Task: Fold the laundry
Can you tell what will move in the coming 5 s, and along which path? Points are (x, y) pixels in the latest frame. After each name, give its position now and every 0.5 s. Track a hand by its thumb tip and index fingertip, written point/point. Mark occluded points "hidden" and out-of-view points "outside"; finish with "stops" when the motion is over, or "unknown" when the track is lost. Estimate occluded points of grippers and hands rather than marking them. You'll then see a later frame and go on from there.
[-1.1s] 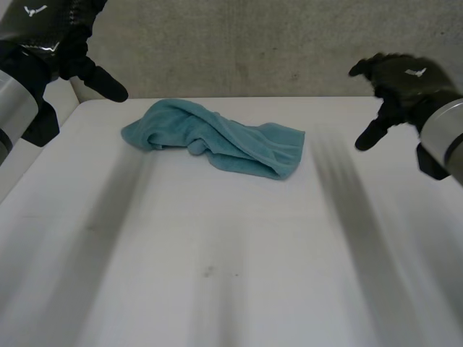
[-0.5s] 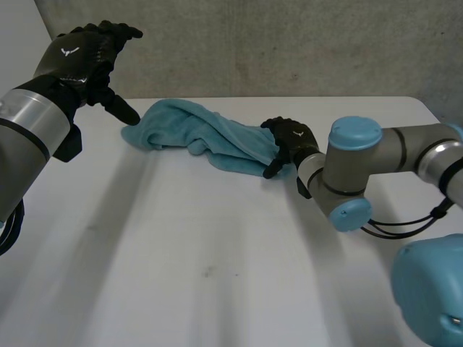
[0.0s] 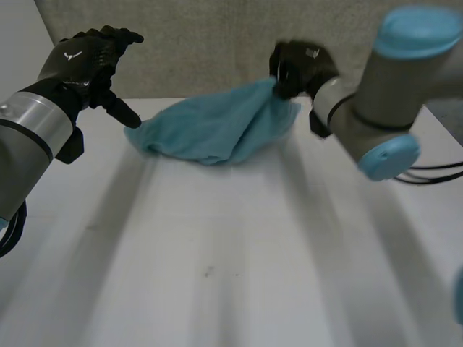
teal towel: (217, 127) (242, 152) (267, 177) (276, 204) (261, 236) (245, 267) (254, 226) (261, 171) (254, 192) (250, 205) (250, 203)
left robot hand: (136, 124)/(142, 39) (157, 148)/(162, 87) (178, 173)/(182, 134) (192, 203)/(199, 172) (195, 240)/(211, 195) (198, 277)/(223, 219) (190, 217)/(209, 173) (163, 135)/(168, 115) (150, 214)/(163, 173) (162, 241)/(180, 181) (163, 242)/(175, 211)
right robot hand: (278, 91)/(274, 77) (305, 82)/(300, 67) (332, 73)/(327, 57) (343, 87)/(337, 70) (332, 134)/(322, 120) (321, 181)/(308, 169) (340, 122)/(331, 106) (348, 93)/(340, 75) (320, 192)/(311, 178) (316, 224)/(306, 212) (316, 225)/(304, 200)

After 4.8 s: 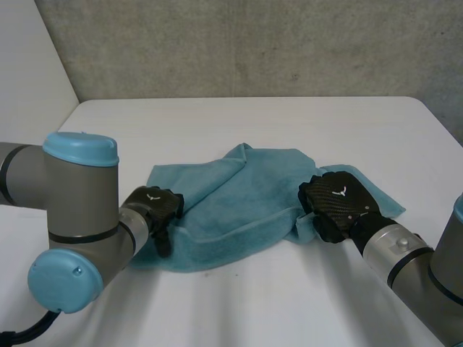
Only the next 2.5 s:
teal towel: (250, 205) (250, 202) (255, 204) (240, 205) (240, 205) (237, 202)
left robot hand: (165, 253)/(179, 215) (159, 225)/(169, 205) (106, 200)/(111, 184) (86, 197)/(90, 181) stops
right robot hand: (317, 223)/(307, 211) (315, 228)/(298, 184) (360, 214)/(336, 168) (375, 250)/(352, 207) (374, 236)/(356, 196) (375, 213)/(367, 201)

